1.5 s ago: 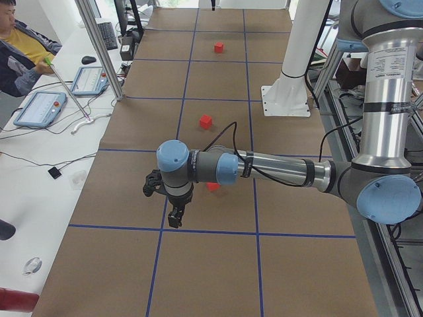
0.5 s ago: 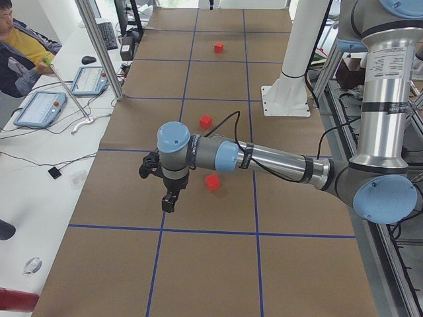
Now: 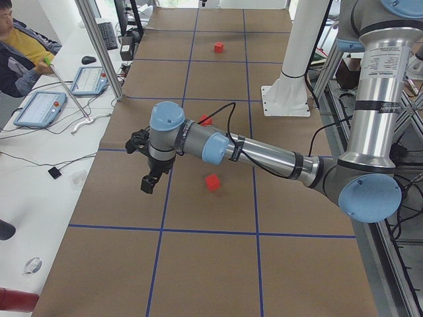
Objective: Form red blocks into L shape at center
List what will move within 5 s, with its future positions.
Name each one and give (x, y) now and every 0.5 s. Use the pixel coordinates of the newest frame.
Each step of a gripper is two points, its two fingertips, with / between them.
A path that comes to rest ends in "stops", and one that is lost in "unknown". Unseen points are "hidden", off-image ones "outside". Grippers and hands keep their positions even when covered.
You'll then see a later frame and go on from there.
red cube: (219, 48) (219, 48) (219, 48) (219, 48) (219, 48) (218, 48) (217, 48) (216, 49) (211, 56) (206, 69) (207, 84)
robot's left gripper: (150, 192)/(165, 174) (146, 190)/(162, 173) (144, 195)/(160, 178) (142, 197)/(159, 180) (142, 197)/(159, 180) (142, 197)/(159, 180) (142, 196)/(159, 180) (142, 196)/(159, 180) (142, 197)/(159, 180) (143, 199)/(159, 181) (143, 201)/(159, 184)
robot's right gripper: (203, 8)/(200, 2) (201, 8)/(199, 3) (206, 22)/(206, 17) (211, 38)/(214, 32) (214, 47)/(217, 41) (215, 49)/(218, 42) (215, 50)/(218, 44) (215, 49)/(216, 45) (206, 55)/(206, 52) (203, 72)/(203, 68) (203, 89)/(203, 84)

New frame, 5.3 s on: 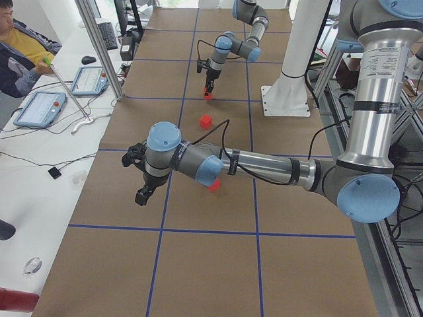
robot's left gripper: (144, 203)/(159, 185) (144, 203)/(159, 185) (144, 203)/(159, 185) (143, 202)/(159, 185) (144, 202)/(159, 185) (144, 203)/(160, 185) (143, 199)/(159, 182) (150, 169)/(164, 154) (164, 136)/(176, 123) (182, 124)/(191, 111) (196, 123)/(204, 111)
robot's right gripper: (205, 95)/(205, 90) (206, 97)/(207, 91) (206, 97)/(207, 91) (207, 97)/(207, 91) (207, 97)/(208, 91) (207, 98)/(208, 90) (204, 88)/(205, 79) (185, 52)/(187, 44) (183, 17)/(182, 10) (200, 3)/outside (210, 4)/outside

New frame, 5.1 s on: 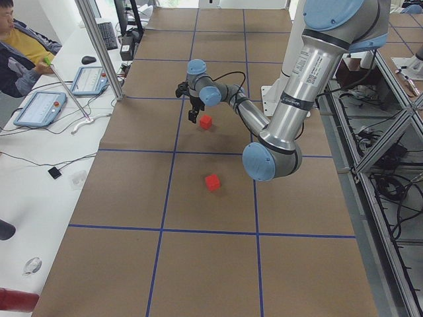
red cube: (206, 122) (206, 122) (206, 122) (206, 122) (202, 111) (198, 100) (197, 93) (200, 93) (203, 94) (204, 95) (206, 96)
robot's left gripper: (197, 123)/(205, 112) (201, 123)/(208, 113) (201, 125)/(208, 115) (202, 124)/(207, 118) (201, 116)/(205, 110) (195, 100)/(196, 94) (196, 96)/(196, 90) (200, 97)/(200, 91) (200, 98)/(200, 92) (202, 100)/(202, 94) (204, 99)/(204, 94)

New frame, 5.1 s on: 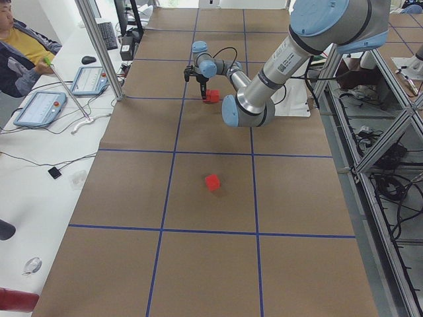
robot's left gripper: (204, 99)/(204, 94) (204, 100)/(205, 94) (204, 100)/(204, 94) (204, 100)/(205, 94) (204, 100)/(205, 94) (204, 100)/(205, 94) (204, 100)/(205, 93) (203, 99)/(204, 89) (199, 102)/(202, 92) (191, 135)/(199, 124) (195, 173)/(207, 161)

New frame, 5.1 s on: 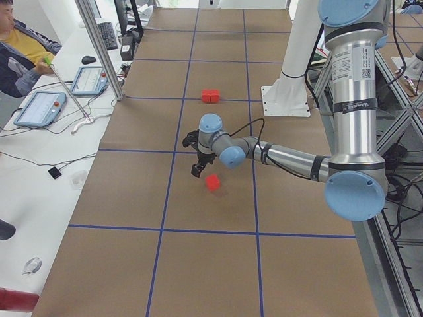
red cube: (212, 182) (212, 182) (212, 182) (212, 183) (213, 183) (212, 180) (208, 165) (197, 138) (191, 117) (192, 108) (200, 101)
robot's left gripper: (197, 175)/(209, 163) (202, 184)/(216, 173) (205, 183)/(220, 173) (205, 185)/(221, 176) (204, 186)/(220, 178) (206, 185)/(216, 180) (204, 168)/(213, 163) (192, 139)/(201, 135) (184, 116)/(194, 114) (188, 106)/(197, 107) (200, 99)/(209, 100)

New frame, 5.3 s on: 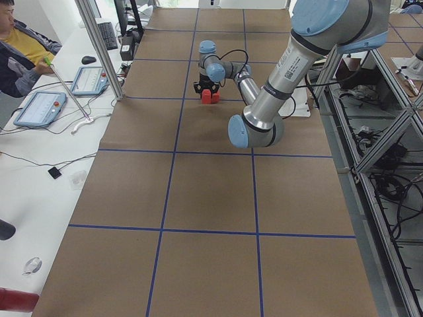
robot's left gripper: (202, 98)/(210, 98) (201, 99)/(210, 99) (202, 99)/(210, 100) (202, 100)/(211, 100) (202, 100)/(211, 100) (203, 100)/(211, 100) (202, 101)/(211, 101) (202, 100)/(211, 101) (198, 96)/(212, 97) (194, 93)/(209, 94) (174, 99)/(190, 98)

